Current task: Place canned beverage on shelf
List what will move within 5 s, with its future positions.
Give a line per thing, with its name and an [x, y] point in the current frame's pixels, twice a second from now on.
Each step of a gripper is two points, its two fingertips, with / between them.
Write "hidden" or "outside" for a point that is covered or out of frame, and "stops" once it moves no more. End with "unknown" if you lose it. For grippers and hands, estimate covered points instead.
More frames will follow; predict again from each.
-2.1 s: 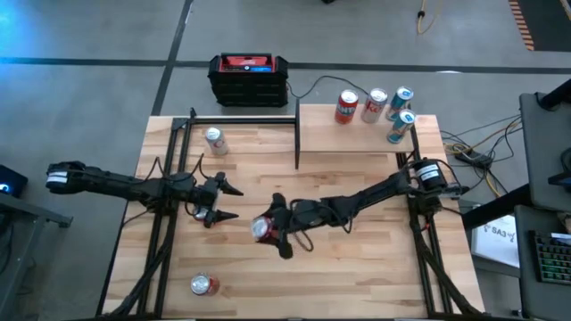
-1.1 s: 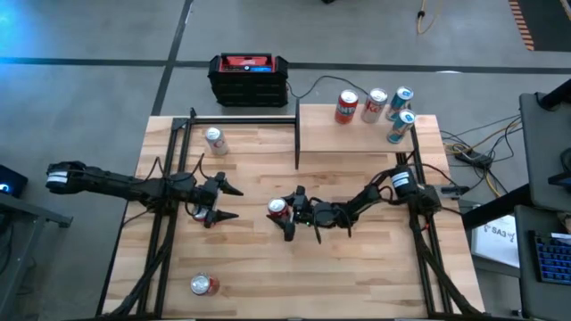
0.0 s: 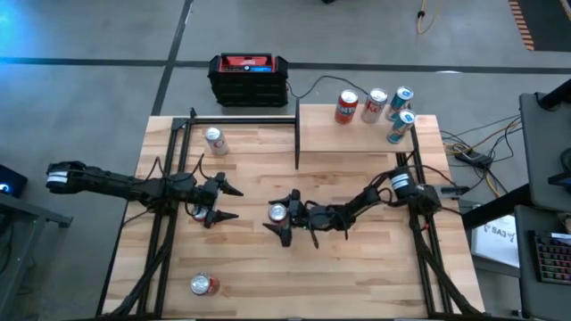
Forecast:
robot's left gripper: [244, 195]/[240, 215] [244, 195]/[240, 215] [244, 195]/[240, 215] [244, 195]/[240, 215] [244, 195]/[240, 215] [244, 195]/[240, 215] [244, 195]/[240, 215] [244, 195]/[240, 215] [244, 189]/[242, 209] [241, 171]/[243, 189] [248, 171]/[250, 189]
robot's right gripper: [262, 221]/[268, 202] [279, 224]/[284, 203] [312, 223]/[311, 203] [337, 214]/[333, 193] [355, 203]/[351, 180] stops

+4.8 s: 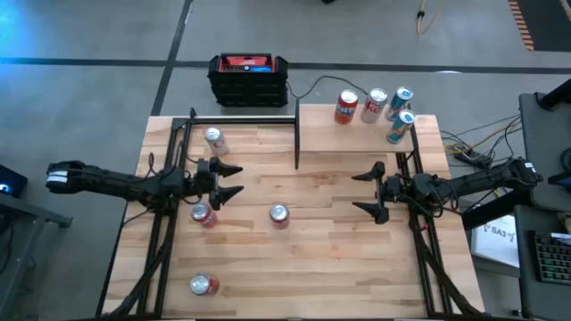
robot's left gripper: [243, 169]/[244, 186] [253, 169]/[258, 187] [257, 173]/[267, 190] [265, 175]/[276, 193] [265, 190]/[273, 209] [262, 190]/[270, 209] [277, 198]/[278, 220] [283, 199]/[283, 222] [281, 202]/[282, 225] [275, 204]/[276, 225] [277, 206]/[277, 222]

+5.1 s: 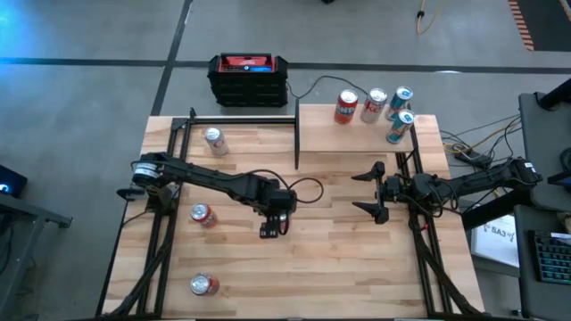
red soda can: [279, 216] [279, 216] [279, 216] hidden hidden [273, 223] [268, 226] [267, 226] [269, 227] [272, 227] [276, 227]
robot's left gripper: [278, 206]/[278, 223] [285, 205]/[283, 225] [284, 207]/[281, 224] [285, 210]/[273, 222] [284, 211]/[269, 221] [281, 222]/[264, 226] [274, 224]/[257, 223] [275, 224]/[257, 225] [279, 223]/[260, 228] [281, 217]/[262, 226] [279, 206]/[266, 226]

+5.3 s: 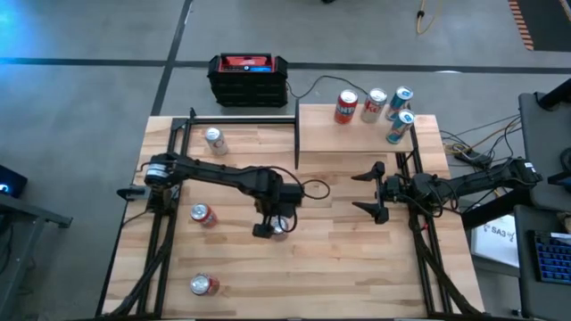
robot's left gripper: [274, 207]/[268, 229] [275, 213]/[278, 237] [282, 214]/[286, 238] [279, 212]/[284, 235] [276, 211]/[282, 235] [276, 211]/[282, 234] [274, 212]/[281, 234] [278, 215]/[277, 232] [284, 217]/[273, 230] [285, 221]/[270, 229] [279, 218]/[263, 225]

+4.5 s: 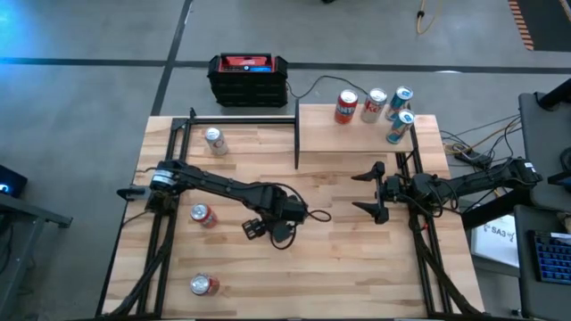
robot's left gripper: [284, 220]/[268, 229] [279, 218]/[263, 224] [289, 222]/[272, 227] [278, 225]/[260, 228] [281, 226]/[264, 227] [280, 226]/[262, 227] [283, 225]/[260, 229] [282, 229]/[264, 249] [283, 206]/[292, 231] [278, 199]/[301, 214] [279, 201]/[303, 213]

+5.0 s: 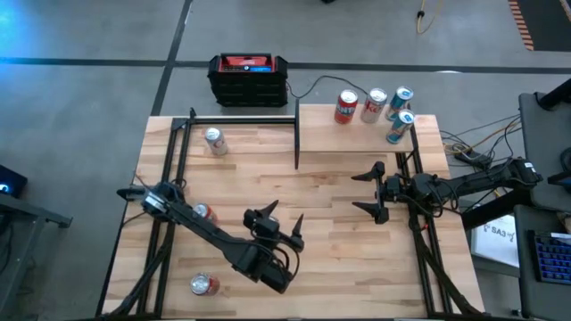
red soda can: [271, 226] [271, 227] [270, 227] [271, 228] [272, 228] [272, 228] [274, 226] [280, 220] [289, 197] [284, 174] [274, 164]
robot's left gripper: [279, 201]/[303, 213] [278, 210]/[301, 222] [258, 212]/[281, 218] [262, 218]/[284, 226] [265, 220]/[287, 228] [263, 220]/[284, 227] [269, 218]/[285, 223] [275, 215]/[291, 221] [285, 187]/[303, 195] [277, 157]/[296, 164] [262, 158]/[280, 164]

